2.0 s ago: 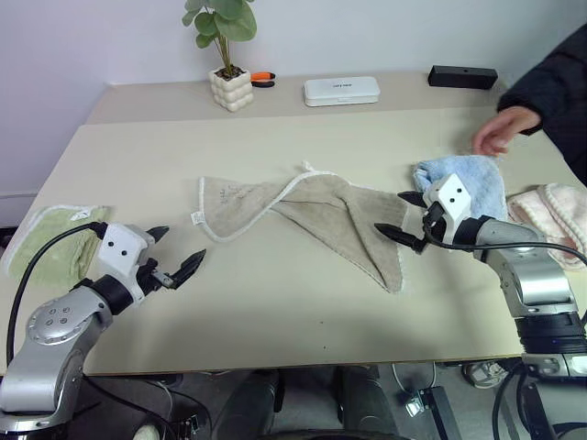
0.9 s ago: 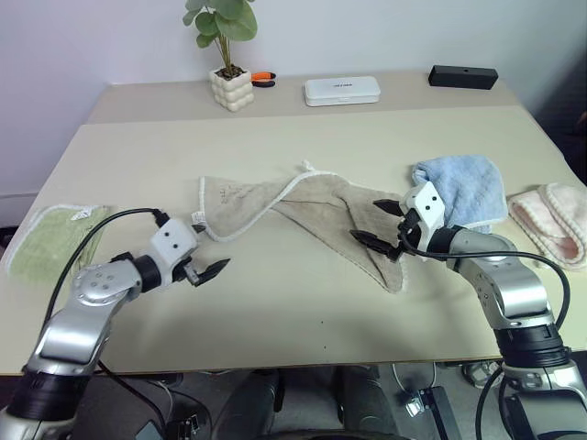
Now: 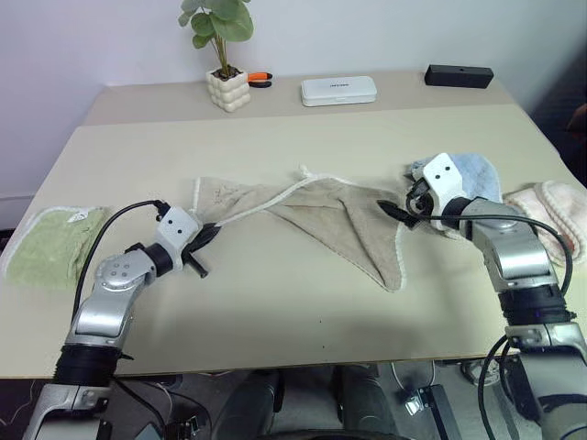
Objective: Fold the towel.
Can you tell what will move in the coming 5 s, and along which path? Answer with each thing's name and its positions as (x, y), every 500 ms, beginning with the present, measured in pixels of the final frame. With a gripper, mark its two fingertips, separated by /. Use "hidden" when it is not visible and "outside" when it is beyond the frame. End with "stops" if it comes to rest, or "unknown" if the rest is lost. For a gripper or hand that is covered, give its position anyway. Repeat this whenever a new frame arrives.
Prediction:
beige towel: (311, 219) (305, 221) (307, 220) (307, 213) (287, 225) (275, 233) (273, 235) (273, 240) (271, 245) (271, 245) (276, 242)
left gripper: (217, 224)/(221, 226) (213, 234)/(216, 236) (205, 232)/(209, 235) (199, 212)/(203, 214) (183, 252)/(187, 255) (174, 277)/(178, 280) (179, 284)/(182, 288) (180, 288)/(184, 291) (180, 287)/(184, 290) (184, 285)/(188, 289) (185, 278)/(190, 282)
right gripper: (404, 175)/(376, 201) (390, 181)/(371, 198) (382, 187)/(380, 190) (380, 177)/(362, 201) (377, 168)/(358, 196) (362, 168)/(348, 199) (335, 170)/(330, 199) (344, 212)/(343, 217) (347, 220)/(347, 238) (346, 192)/(350, 226) (343, 195)/(346, 220)

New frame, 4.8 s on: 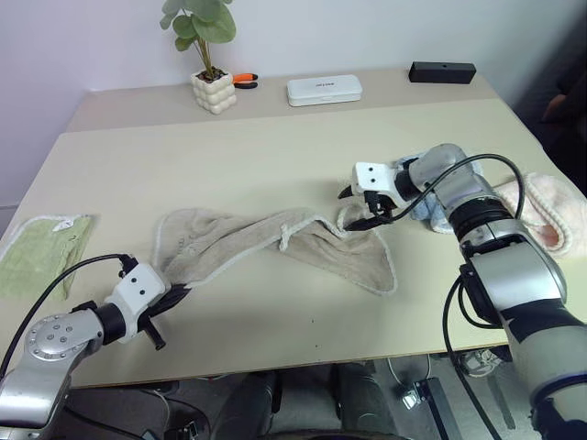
beige towel: (271, 245) (282, 239) (265, 173) (240, 137) (254, 236) (253, 241) (252, 243) (258, 243) (258, 243) (257, 243) (277, 240)
left gripper: (187, 285)/(192, 289) (183, 268)/(187, 273) (136, 169)/(141, 174) (95, 127)/(101, 130) (128, 274)/(133, 277) (139, 244)/(144, 247) (125, 217)/(147, 225) (165, 214)/(196, 235) (236, 231)/(262, 262) (259, 238)/(284, 271) (242, 235)/(268, 265)
right gripper: (338, 198)/(343, 229) (351, 189)/(350, 205) (367, 119)/(363, 126) (379, 100)/(375, 108) (386, 231)/(381, 238) (368, 211)/(362, 218) (369, 190)/(362, 204) (384, 220)/(367, 241) (368, 244)/(357, 248) (366, 237)/(363, 232) (363, 229)/(360, 230)

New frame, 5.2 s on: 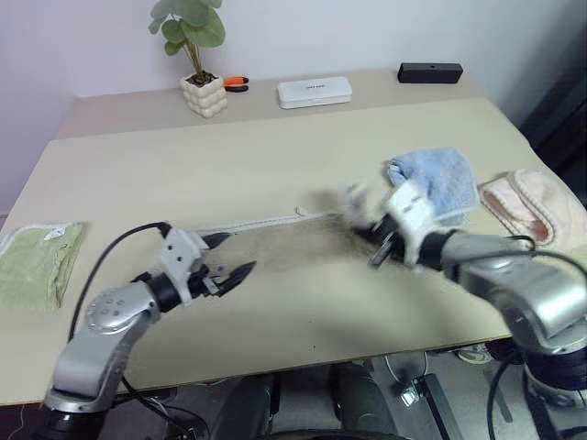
beige towel: (289, 238) (275, 243) (272, 244) (272, 244) (274, 244) (250, 243) (222, 240) (237, 241) (241, 246) (239, 247) (235, 249)
left gripper: (231, 234)/(257, 261) (224, 235)/(251, 262) (213, 247)/(242, 270) (206, 253)/(228, 265) (207, 249)/(215, 249) (171, 241)/(173, 239) (172, 235)/(175, 235) (258, 246)/(262, 249) (239, 247)/(242, 249) (202, 234)/(206, 236) (216, 252)/(220, 254)
right gripper: (356, 226)/(352, 229) (328, 242)/(325, 246) (328, 221)/(319, 234) (316, 222)/(311, 239) (302, 217)/(292, 255) (299, 220)/(287, 267) (306, 220)/(292, 266) (311, 218)/(296, 260) (307, 214)/(297, 241) (284, 225)/(282, 230) (272, 246)/(263, 252)

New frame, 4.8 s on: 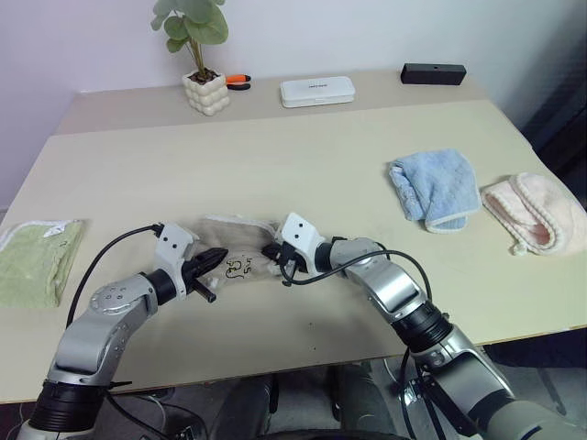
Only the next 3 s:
beige towel: (236, 249) (234, 249) (231, 250) (303, 169) (401, 142) (432, 161) (430, 162)
left gripper: (225, 248)/(228, 250) (203, 258)/(207, 261) (202, 260)/(206, 263) (211, 254)/(214, 256) (225, 243)/(229, 245) (220, 232)/(224, 235) (197, 224)/(201, 226)
right gripper: (263, 247)/(260, 251) (284, 245)/(267, 254) (266, 249)/(255, 255) (317, 174)/(315, 173) (411, 153)/(409, 150) (452, 157)/(436, 161) (465, 129)/(427, 143)

